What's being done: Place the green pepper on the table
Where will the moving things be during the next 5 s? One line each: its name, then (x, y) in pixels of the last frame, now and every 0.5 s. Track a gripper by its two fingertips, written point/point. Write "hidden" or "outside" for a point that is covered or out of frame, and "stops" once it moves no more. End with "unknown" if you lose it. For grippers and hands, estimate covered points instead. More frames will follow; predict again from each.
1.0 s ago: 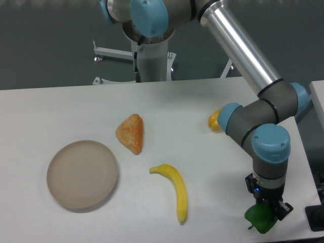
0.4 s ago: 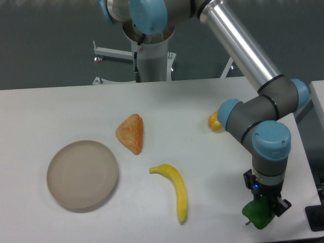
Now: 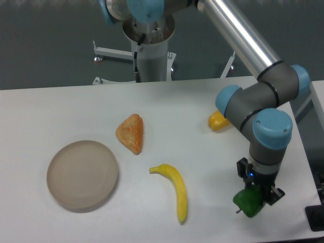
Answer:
green pepper: (249, 201) (227, 176) (217, 152) (210, 150) (205, 150) (204, 151) stops
gripper: (260, 200)/(251, 192) (234, 176)/(225, 169) (226, 150)/(218, 143) (217, 150)/(210, 143) (213, 150)/(206, 143) (212, 150)/(205, 143) (211, 151)/(204, 144) (211, 151)/(204, 144) stops

